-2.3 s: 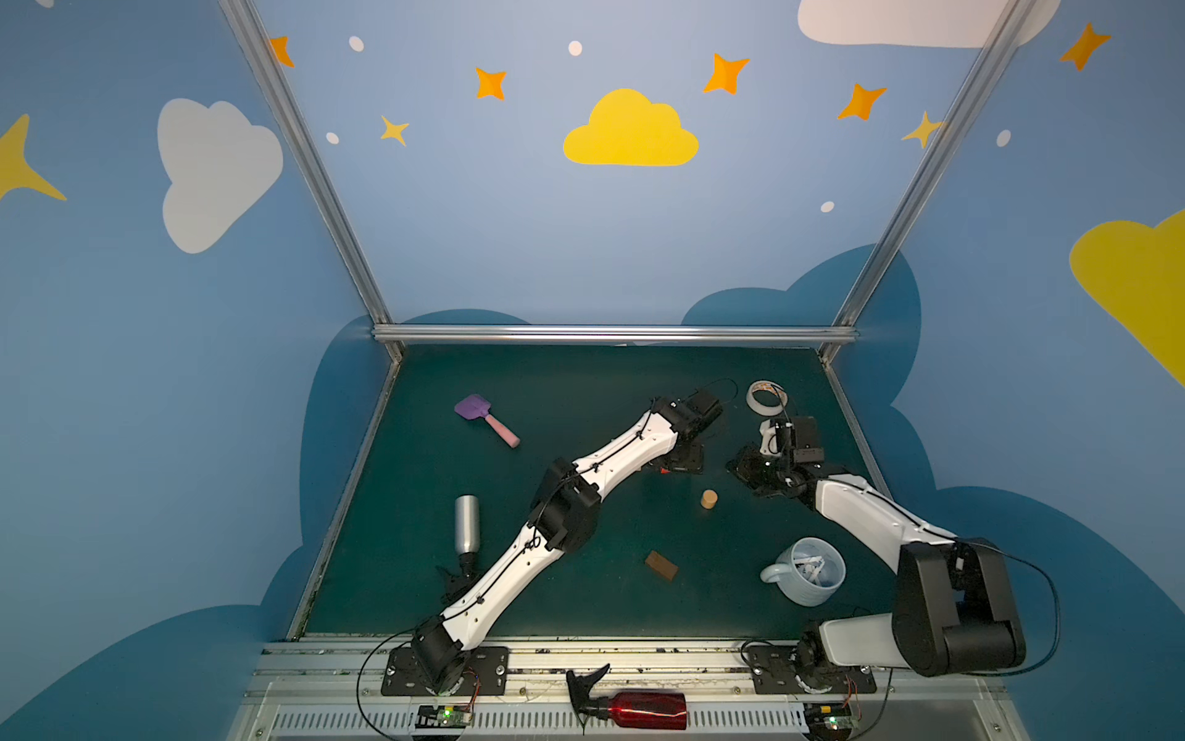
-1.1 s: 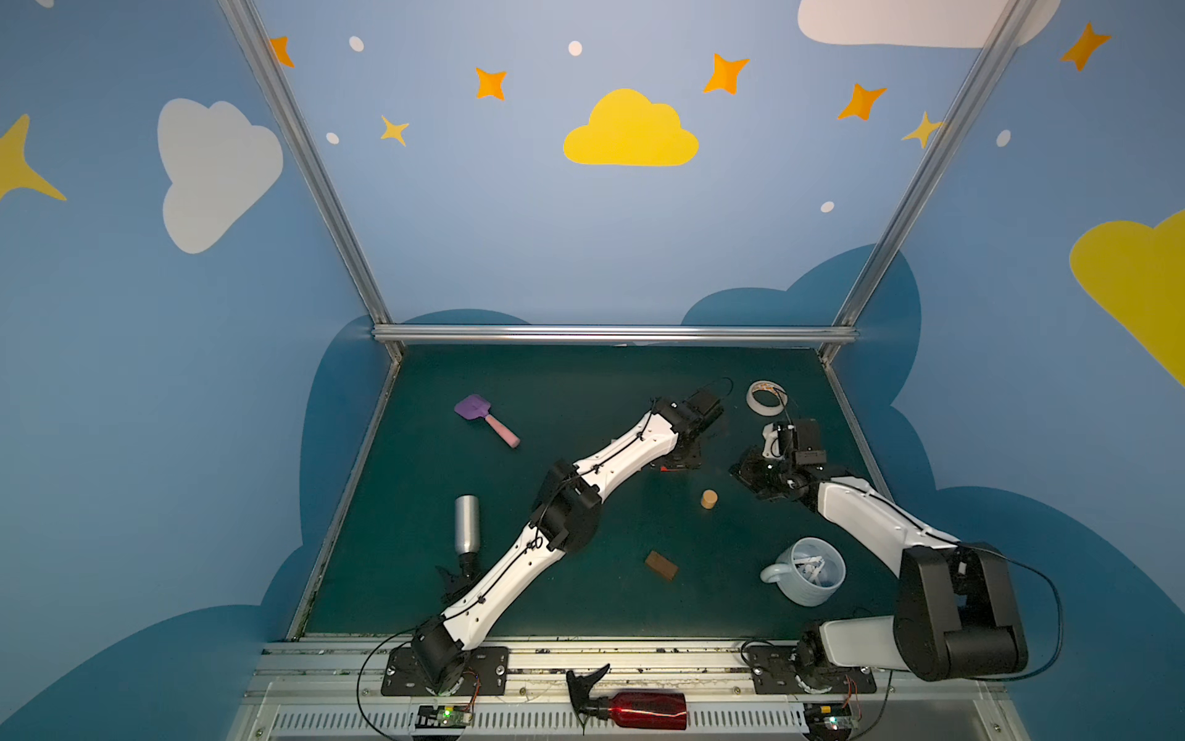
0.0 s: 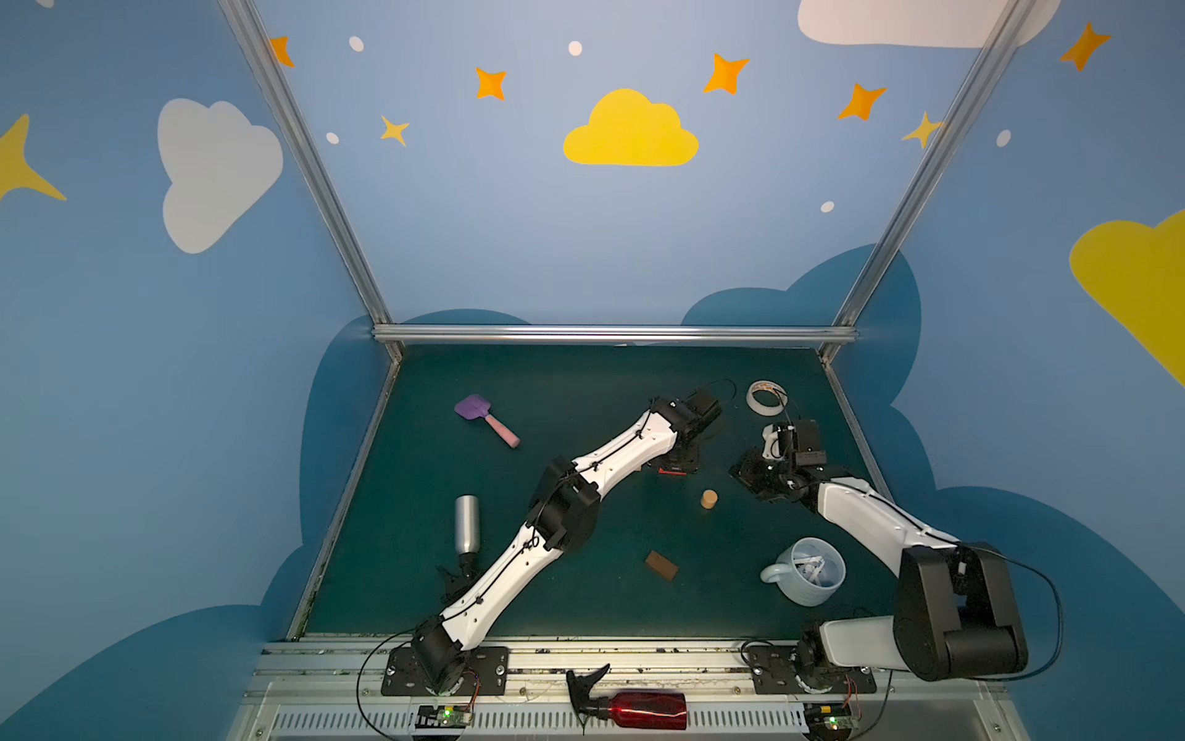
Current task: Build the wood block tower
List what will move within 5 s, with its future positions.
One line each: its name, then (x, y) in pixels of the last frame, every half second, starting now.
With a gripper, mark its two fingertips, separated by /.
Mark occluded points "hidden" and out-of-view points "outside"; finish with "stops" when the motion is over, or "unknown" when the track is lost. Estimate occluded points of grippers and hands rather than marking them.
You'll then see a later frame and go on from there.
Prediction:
red rectangular block: (672, 469) (670, 476) (664, 467) (644, 471) (632, 469) (630, 465) stops
left gripper: (657, 467)/(689, 471) (655, 472)/(687, 476) (649, 464)/(680, 468) (629, 469)/(661, 472) (617, 467)/(649, 469) (613, 464)/(647, 465) (610, 460)/(643, 460) stops

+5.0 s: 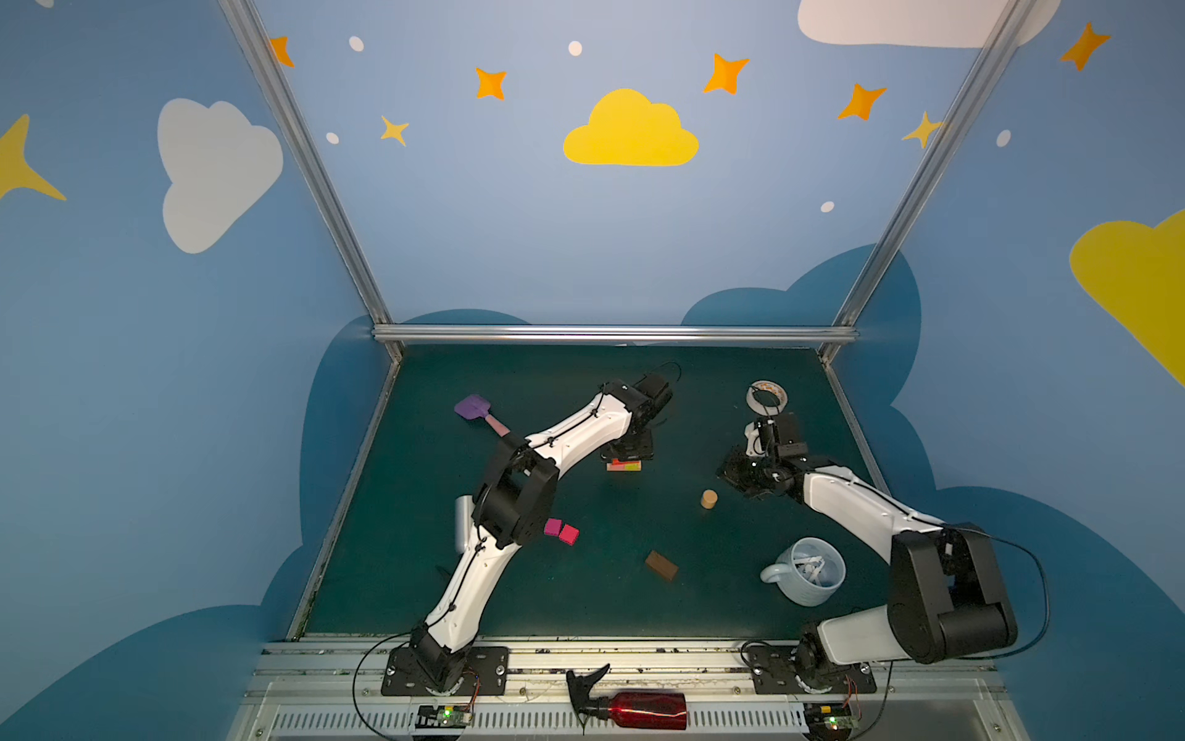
left gripper: (605, 458)/(646, 458) (604, 458)/(648, 458) (606, 444)/(648, 443) (584, 450)/(622, 444) (555, 472)/(587, 459) (569, 471)/(597, 458) (576, 468)/(603, 455) stops
right gripper: (717, 465)/(724, 476) (717, 465)/(724, 476) (714, 460)/(722, 471) (698, 446)/(706, 456) (669, 431)/(678, 439) (651, 434)/(660, 442) (643, 437)/(652, 443) stops

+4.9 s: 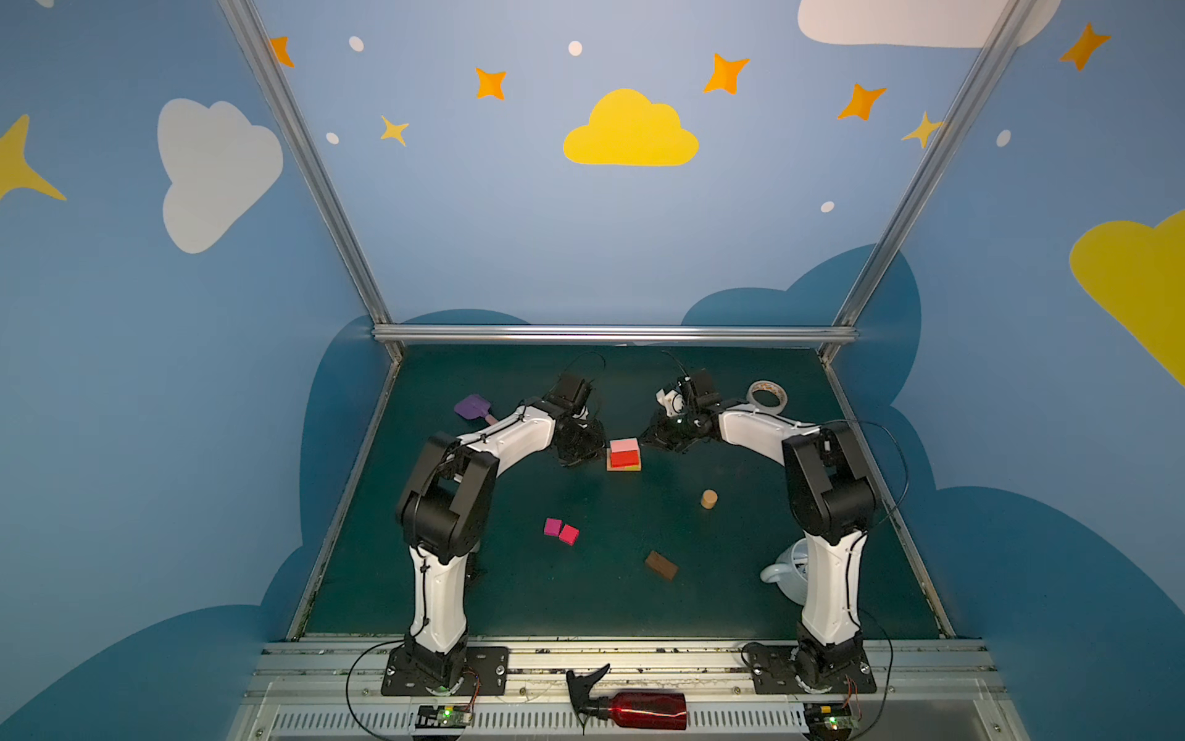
left gripper: (578, 463)/(605, 452) (581, 464)/(608, 454) (585, 465)/(611, 456) (580, 465)/(605, 456) (577, 456)/(604, 446) (573, 452)/(601, 443) (559, 448)/(588, 437) stops
right gripper: (639, 437)/(648, 445) (639, 437)/(648, 445) (639, 437)/(648, 445) (643, 441)/(652, 448) (645, 457)/(654, 464) (631, 471)/(643, 480) (621, 473)/(628, 488) (617, 466)/(621, 483) (615, 463)/(619, 482) (613, 462)/(618, 480) (630, 456)/(633, 474)

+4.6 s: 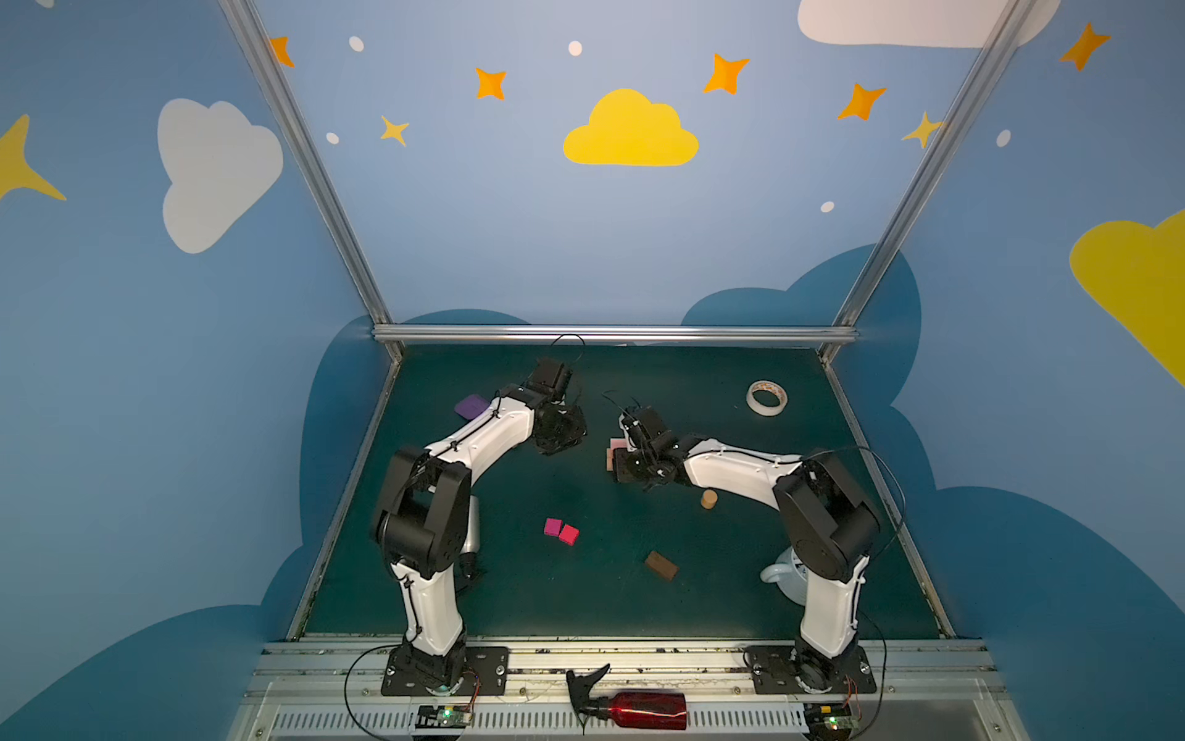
left gripper: (552, 452)/(583, 441) (554, 453)/(586, 441) (557, 456)/(589, 443) (559, 458)/(591, 446) (559, 458)/(591, 446) (559, 458)/(591, 446) (559, 458)/(591, 446) (553, 463)/(585, 455) (535, 494)/(576, 492) (528, 515)/(572, 514) (528, 521)/(572, 519)
right gripper: (613, 461)/(618, 480) (634, 454)/(637, 473) (653, 449)/(657, 467) (648, 454)/(652, 470) (644, 454)/(649, 469) (643, 454)/(648, 469) (643, 453)/(648, 469) (648, 449)/(653, 466) (659, 454)/(661, 471) (666, 465)/(668, 482) (663, 465)/(667, 482)

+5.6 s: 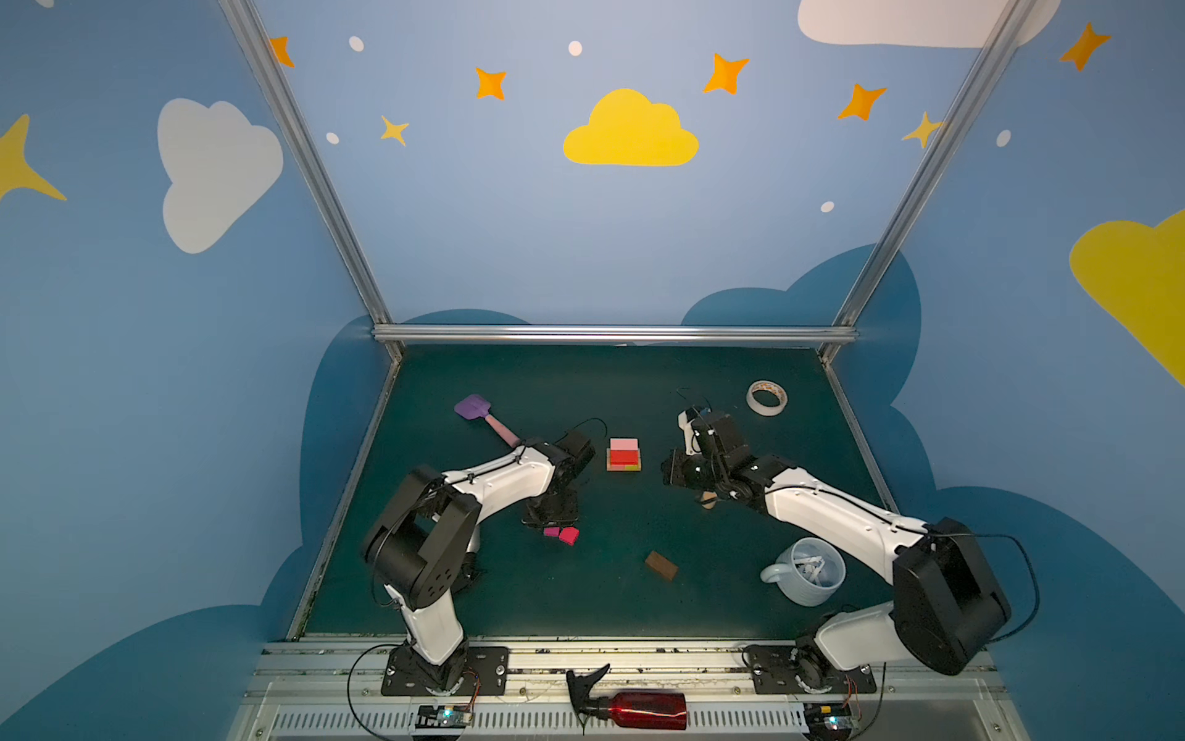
magenta cube: (552, 528) (552, 530) (552, 530) (556, 516) (579, 469) (602, 443) (613, 444) stops
left gripper: (530, 526)/(570, 524) (539, 530)/(563, 528) (542, 530)/(561, 528) (547, 515)/(565, 514) (570, 469)/(588, 468) (593, 443)/(611, 441) (604, 443)/(622, 442) stops

